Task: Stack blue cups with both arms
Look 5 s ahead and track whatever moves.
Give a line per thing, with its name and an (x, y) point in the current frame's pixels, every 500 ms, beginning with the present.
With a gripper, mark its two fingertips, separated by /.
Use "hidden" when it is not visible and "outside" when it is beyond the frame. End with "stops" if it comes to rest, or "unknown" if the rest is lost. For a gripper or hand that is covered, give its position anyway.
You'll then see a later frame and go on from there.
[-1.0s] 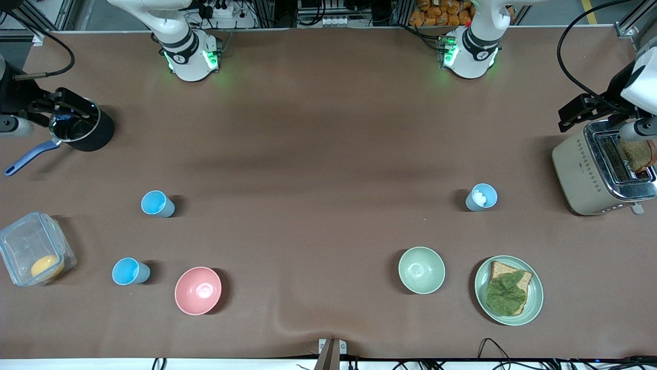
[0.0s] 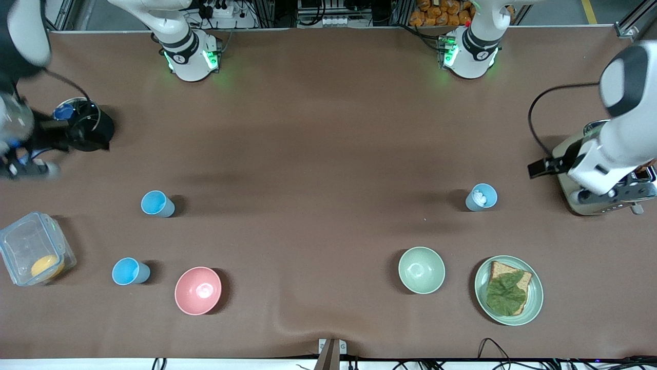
blue cup: (157, 203) (157, 203) (157, 203) (155, 205) (154, 206) (165, 197) (182, 182) (200, 168) (238, 155) (286, 143) (311, 144)
pale blue cup with white contents: (481, 197) (481, 197) (481, 197) (467, 197) (449, 196) hidden hidden hidden hidden (312, 157) (312, 157)
robot's left gripper: (532, 175)/(569, 171) (503, 188)/(534, 185) (488, 193)/(516, 191) (486, 198)/(498, 198) (468, 200)/(469, 200) (392, 178)/(393, 178) (321, 148)/(322, 148) (317, 154)/(320, 153) (314, 167)/(336, 158) (375, 171)/(407, 158) (456, 177)/(492, 164)
robot's right gripper: (70, 148)/(107, 147) (98, 194)/(128, 195) (120, 204)/(147, 206) (135, 204)/(155, 205) (146, 206)/(147, 206) (134, 201)/(135, 201) (157, 183)/(158, 183) (178, 168)/(179, 168) (224, 151)/(225, 151) (276, 139)/(277, 140) (302, 140)/(303, 141)

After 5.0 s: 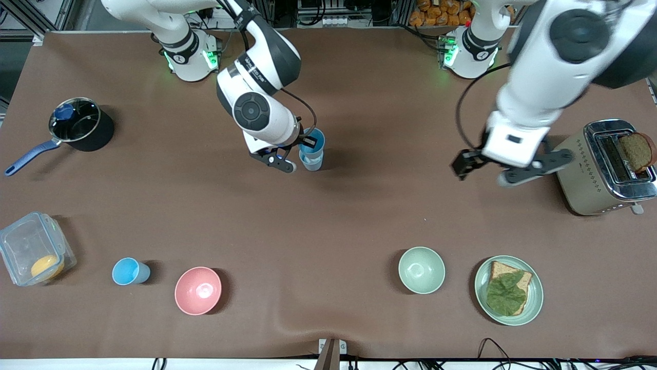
robot's left gripper: (461, 176)/(497, 164) (527, 168)/(569, 163) (539, 158)/(582, 151) (553, 148)/(597, 143) (556, 143)/(600, 139) (557, 141)/(602, 136) (555, 137)/(599, 134) (556, 133)/(601, 129) (556, 131)/(601, 127) (559, 128)/(604, 123) (553, 127)/(598, 124)
robot's right gripper: (303, 139)/(304, 140) (309, 134)/(310, 135) (308, 139)/(309, 139) (306, 140)/(307, 141) (301, 142)/(305, 144) (268, 150)/(292, 160) (206, 170)/(237, 176) (126, 169)/(160, 171) (76, 151)/(115, 148) (42, 140)/(86, 136) (37, 138)/(81, 134)

